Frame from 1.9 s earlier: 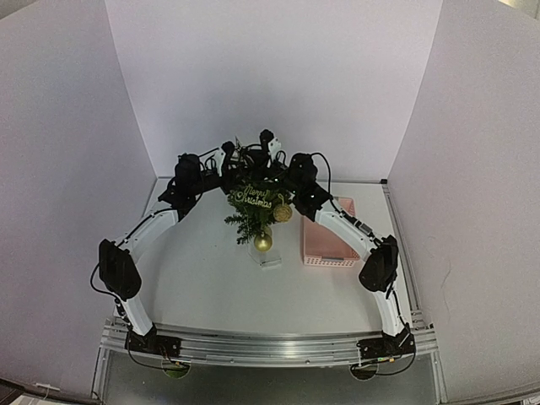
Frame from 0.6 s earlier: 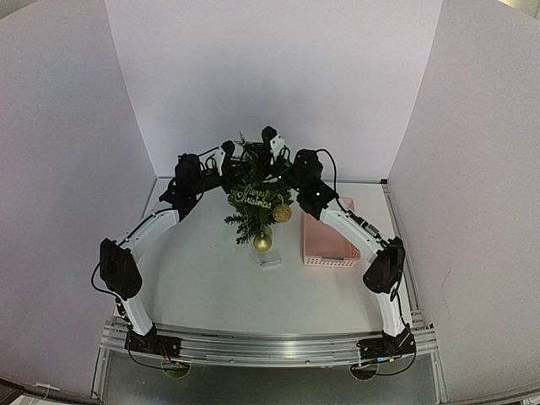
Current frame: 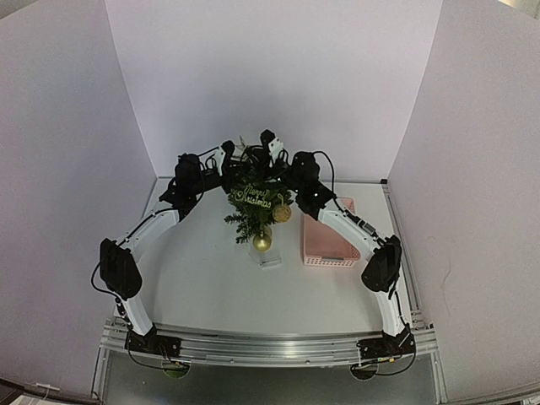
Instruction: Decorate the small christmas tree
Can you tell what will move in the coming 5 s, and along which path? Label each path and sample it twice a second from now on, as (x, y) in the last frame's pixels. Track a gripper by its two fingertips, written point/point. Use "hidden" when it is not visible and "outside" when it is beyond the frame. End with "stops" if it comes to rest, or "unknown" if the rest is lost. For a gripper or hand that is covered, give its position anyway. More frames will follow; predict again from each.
left gripper: (251, 169)/(250, 166) (251, 169)/(250, 166) (252, 170)/(251, 167) (252, 170)/(251, 168) (252, 170)/(251, 168) (252, 170)/(250, 168) (251, 169)/(247, 165) (244, 167)/(234, 160) (226, 165)/(211, 161) (210, 163)/(191, 162) (207, 171)/(188, 170)
right gripper: (245, 153)/(247, 150) (245, 153)/(247, 150) (247, 156)/(250, 154) (247, 157)/(250, 154) (246, 159)/(252, 154) (243, 162)/(257, 153) (242, 157)/(260, 145) (256, 150)/(273, 137) (297, 155)/(311, 145) (331, 160)/(343, 153) (310, 178)/(321, 170)

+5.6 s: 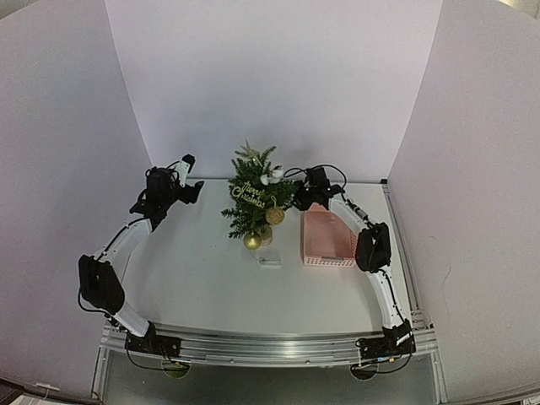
right gripper: (283, 200)/(294, 192) (280, 205)/(291, 197) (276, 210)/(287, 202) (274, 213)/(285, 205) (273, 215)/(284, 207) (273, 215)/(283, 207) (273, 215)/(283, 207) (273, 216)/(284, 207) (274, 215)/(285, 206) (273, 215)/(284, 207) (269, 218)/(282, 210)

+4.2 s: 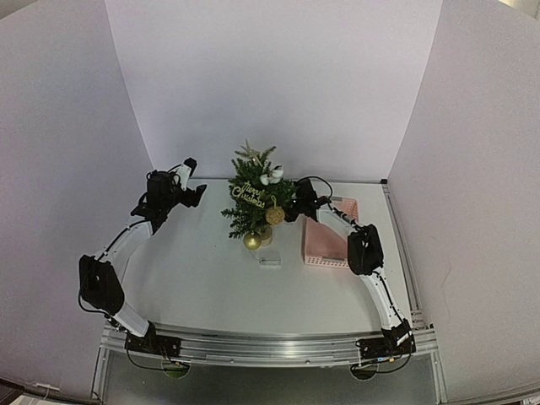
shiny gold bauble: hidden hidden hidden hidden hidden hidden (285, 203) (292, 184) (299, 165) (293, 151) (267, 145)
left gripper: (207, 185)/(188, 184) (208, 188)/(189, 187) (208, 189)/(189, 187) (208, 189)/(189, 187) (208, 190)/(189, 187) (208, 190)/(189, 187) (208, 190)/(189, 187) (210, 189)/(193, 181) (212, 188)/(197, 176) (219, 186)/(207, 170) (232, 184)/(226, 166)
right gripper: (274, 213)/(285, 205) (271, 217)/(283, 208) (268, 220)/(280, 211) (267, 220)/(279, 212) (267, 221)/(277, 213) (273, 214)/(283, 207) (281, 206)/(290, 199) (287, 184)/(297, 181) (294, 162)/(303, 163) (288, 147)/(297, 149) (264, 141)/(270, 143)

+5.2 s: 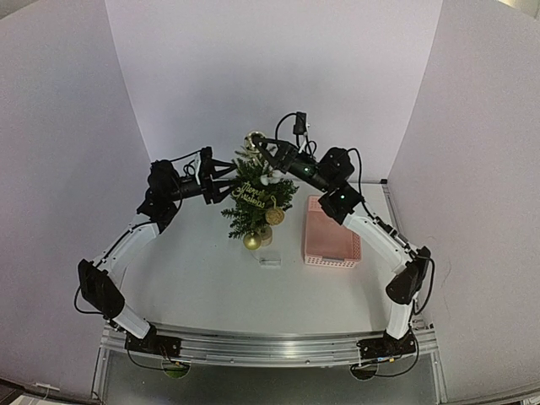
shiny gold bauble: (255, 142) (246, 144) (245, 144) (243, 144) (243, 144) (242, 145) (241, 153) (224, 162) (213, 184) (213, 213) (207, 216)
left gripper: (239, 183)/(235, 165) (237, 171)/(234, 155) (237, 165)/(234, 153) (238, 163)/(235, 155) (238, 161)/(236, 156) (238, 159)/(237, 157) (232, 157)/(231, 154) (226, 157)/(225, 154) (218, 167)/(216, 165) (211, 186)/(210, 184) (211, 204)/(210, 201)
right gripper: (252, 138)/(258, 140) (244, 140)/(250, 143) (241, 141)/(248, 143) (240, 141)/(246, 143) (240, 141)/(246, 143) (239, 142)/(246, 143) (238, 150)/(244, 151) (236, 153)/(244, 157) (236, 153)/(246, 158) (240, 154)/(249, 156) (244, 159)/(253, 157)

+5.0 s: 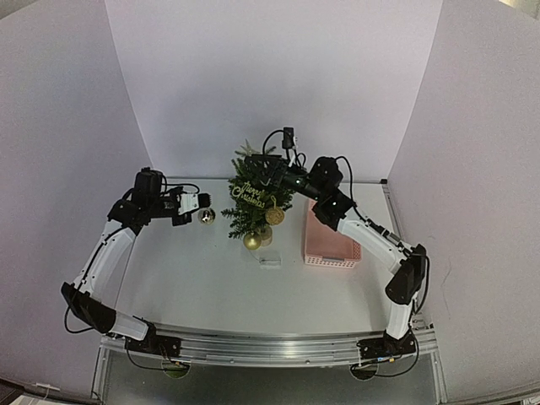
shiny gold bauble: (207, 216) (213, 219) (218, 222) (225, 231) (228, 223) (227, 221) (228, 222) (231, 222) (223, 226) (224, 226) (227, 223)
left gripper: (210, 203)/(209, 201) (217, 206)/(216, 204) (223, 209)/(222, 207) (227, 211)/(226, 208) (227, 208)/(226, 206) (226, 206)/(225, 203) (225, 207)/(224, 204) (225, 210)/(225, 208) stops

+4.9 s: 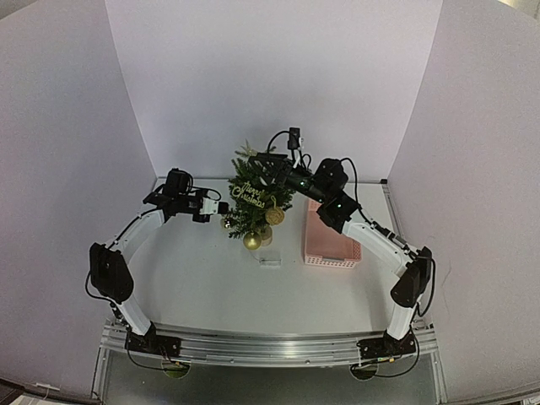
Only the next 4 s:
shiny gold bauble: (228, 223) (224, 225) (226, 228) (223, 233) (222, 234) (222, 234) (222, 234) (223, 231) (224, 229)
left gripper: (229, 210)/(228, 208) (229, 211)/(228, 208) (228, 212)/(227, 209) (226, 209)/(224, 205) (209, 212)/(203, 209) (188, 216)/(178, 215) (170, 229)/(158, 229) (161, 247)/(150, 249) (160, 252)/(149, 255)
right gripper: (249, 159)/(258, 155) (249, 159)/(258, 155) (249, 159)/(258, 155) (249, 159)/(258, 155) (287, 183)/(297, 181) (334, 213)/(346, 212) (367, 241)/(381, 243) (375, 256)/(390, 261) (377, 256)/(392, 262)

